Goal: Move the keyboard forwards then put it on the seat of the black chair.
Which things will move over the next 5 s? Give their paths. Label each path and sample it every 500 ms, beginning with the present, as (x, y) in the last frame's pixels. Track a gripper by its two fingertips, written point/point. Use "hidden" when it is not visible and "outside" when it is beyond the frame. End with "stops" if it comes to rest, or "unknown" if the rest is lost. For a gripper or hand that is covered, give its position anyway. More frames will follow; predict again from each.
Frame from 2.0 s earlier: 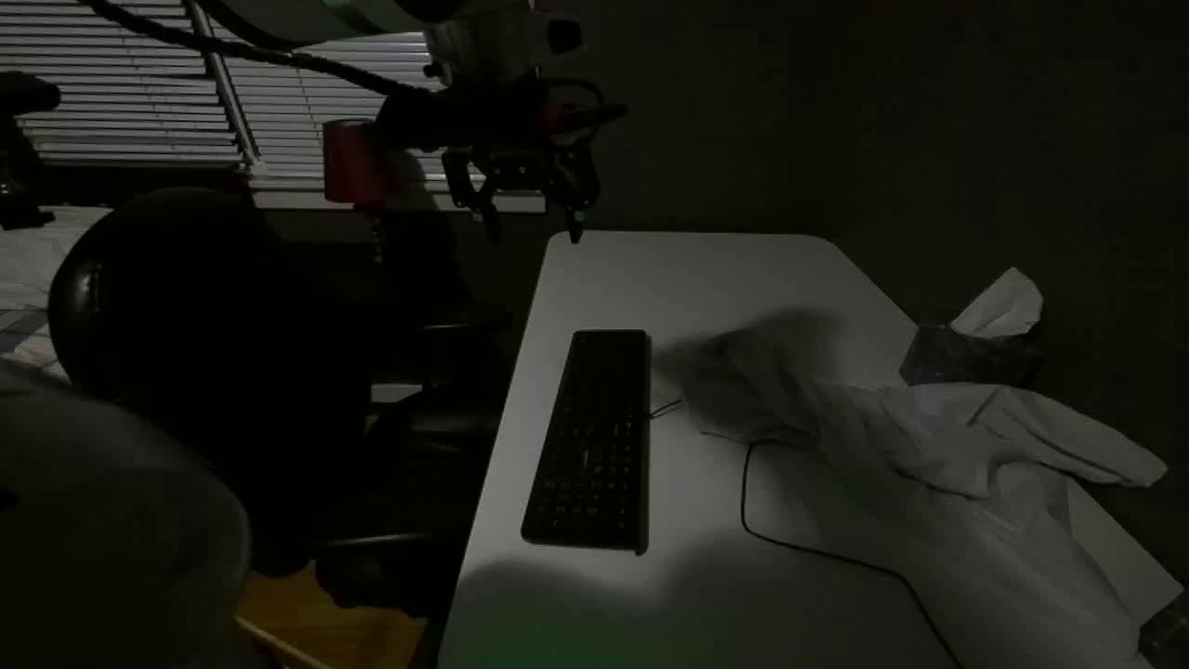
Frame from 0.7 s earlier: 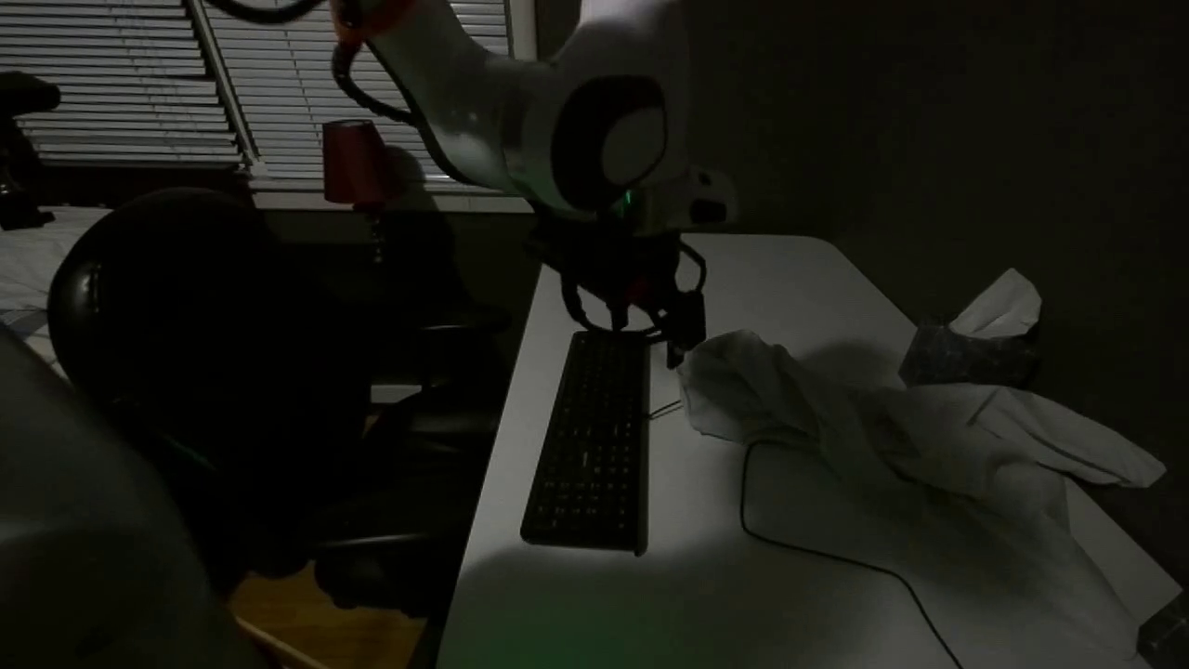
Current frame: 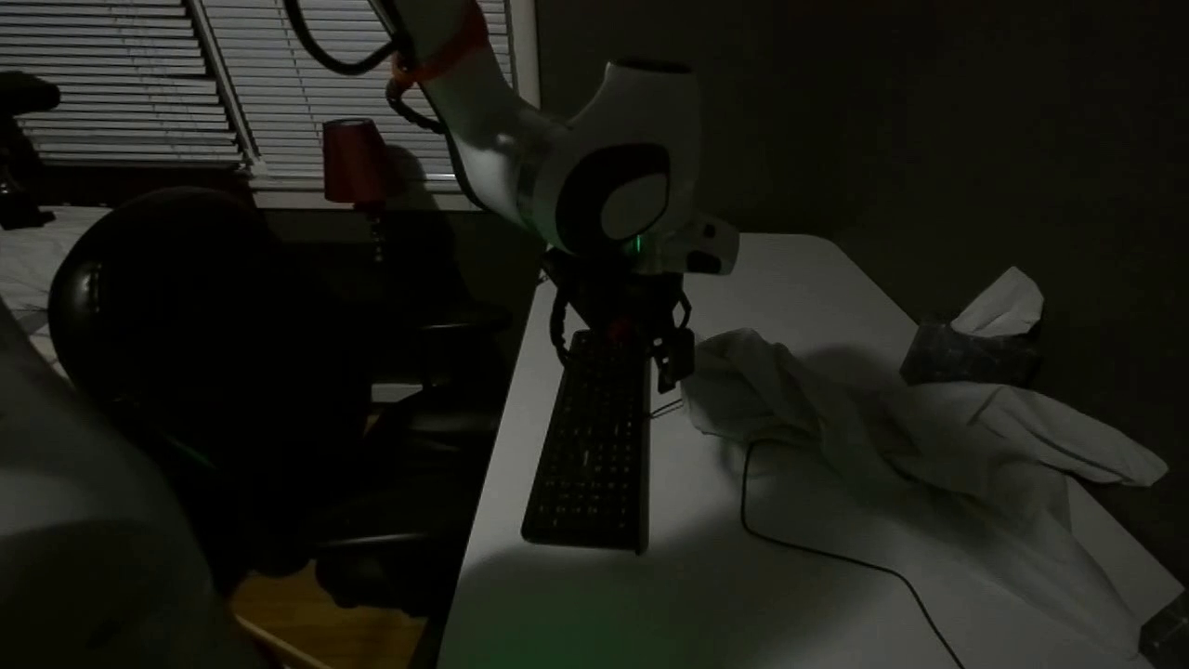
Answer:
black keyboard: (596, 435) (596, 435) (596, 435) (596, 435) (596, 435) (595, 434) (583, 432) (553, 428) (520, 421) (491, 413) (470, 411)
white shirt: (929, 465) (929, 465) (929, 465) (929, 465) (929, 465) (929, 465) (929, 465) (928, 465) (923, 465) (912, 465) (899, 466)
gripper: (666, 389)/(629, 348) (661, 401)/(632, 357) (672, 435)/(661, 386) (658, 450)/(653, 402) (658, 464)/(654, 418) (653, 457)/(649, 412) (641, 456)/(641, 412) (609, 455)/(612, 415) (569, 455)/(581, 419) (538, 436)/(560, 404) (557, 410)/(579, 375)

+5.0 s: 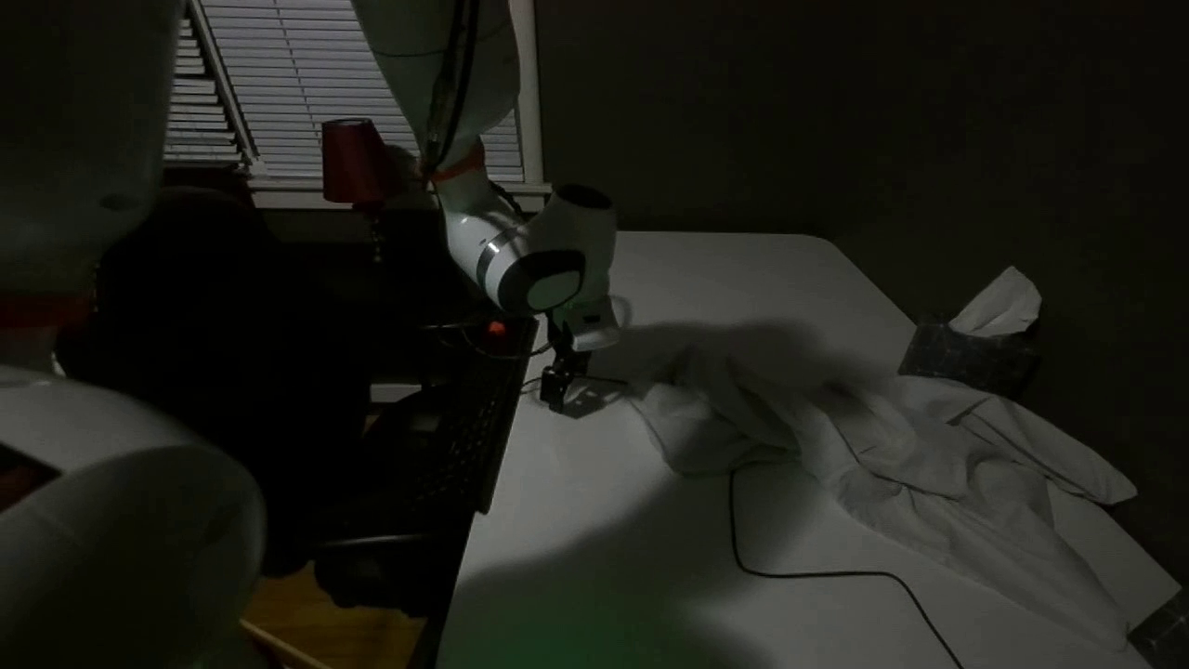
gripper: (557, 410)/(579, 375) (572, 409)/(591, 373) (548, 385)/(558, 347) (500, 380)/(491, 347) (489, 377)/(475, 347) (470, 378)/(451, 354) (452, 377)/(426, 372) (460, 379)/(431, 388) (465, 376)/(444, 396) (468, 390)/(452, 410) (482, 382)/(471, 405)

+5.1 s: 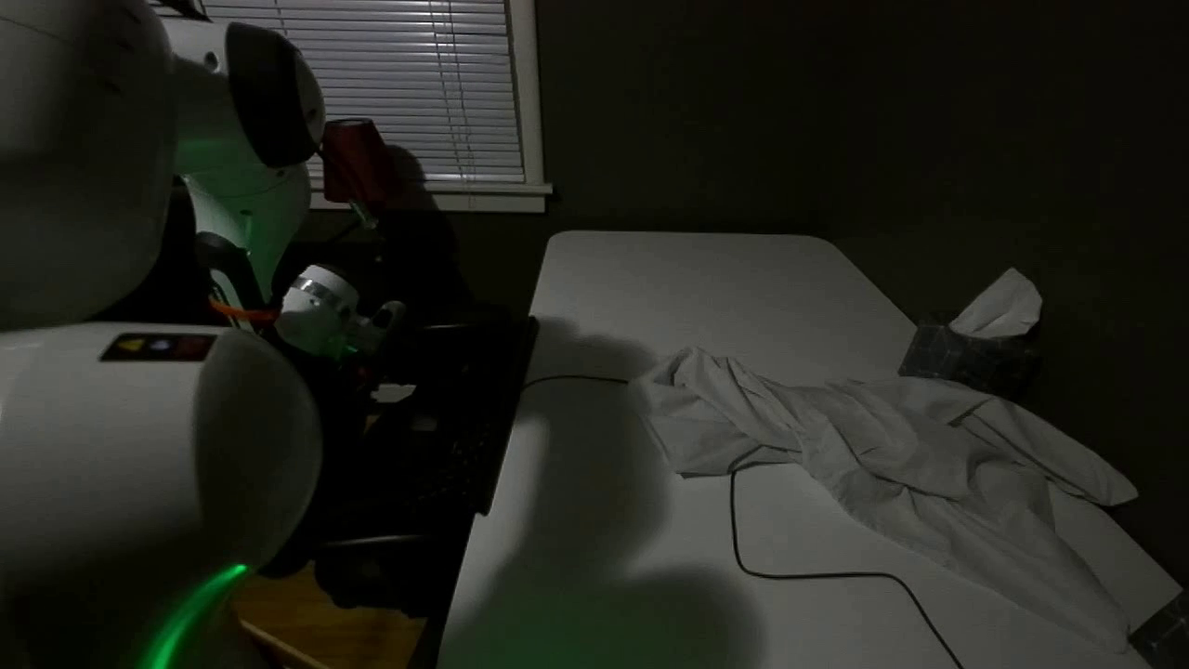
black keyboard: (470, 411) (471, 408) (472, 406) (472, 403) (472, 400) (463, 388) (441, 373) (425, 369) (420, 375) (420, 390) (420, 390)
black office chair: (269, 409) (269, 409) (269, 409) (269, 409) (269, 409) (264, 408) (254, 406) stops
gripper: (483, 378)/(473, 402) (483, 360)/(479, 388) (473, 340)/(476, 369) (480, 350)/(481, 363) (481, 353)/(481, 360) (471, 346)/(472, 353) (436, 330)/(434, 336) (415, 332)/(410, 336) (405, 360)/(398, 362) (388, 376)/(379, 379) (406, 339)/(377, 347)

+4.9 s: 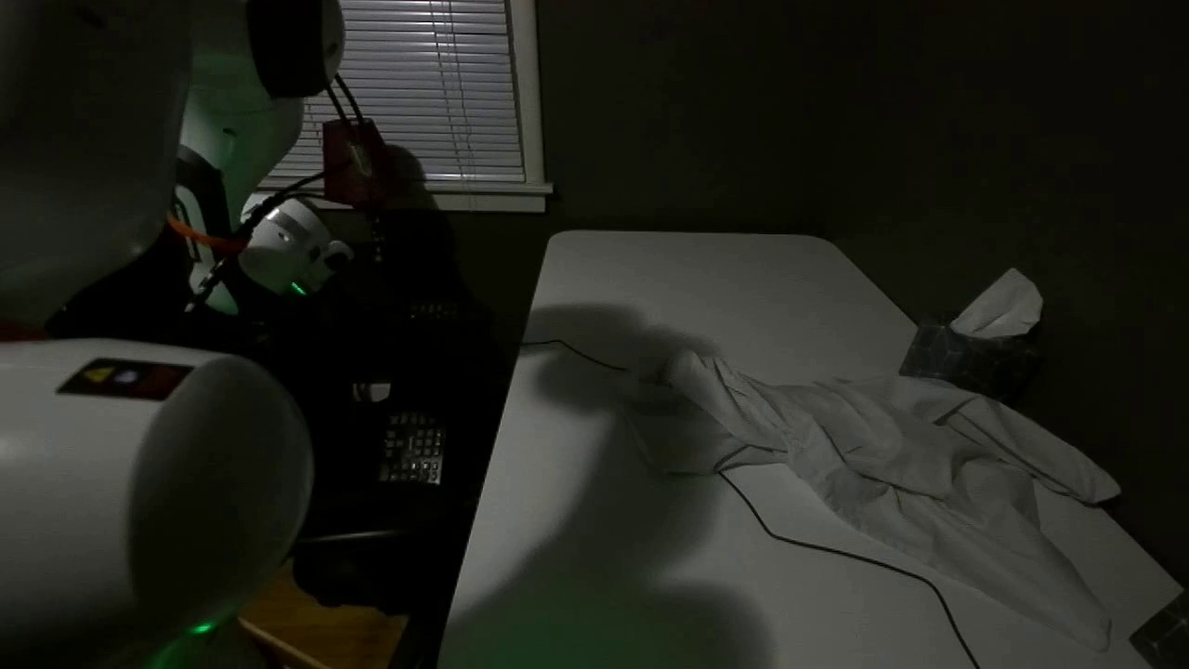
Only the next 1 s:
gripper: (400, 348)/(374, 357) (446, 299)/(405, 296) (431, 247)/(384, 232)

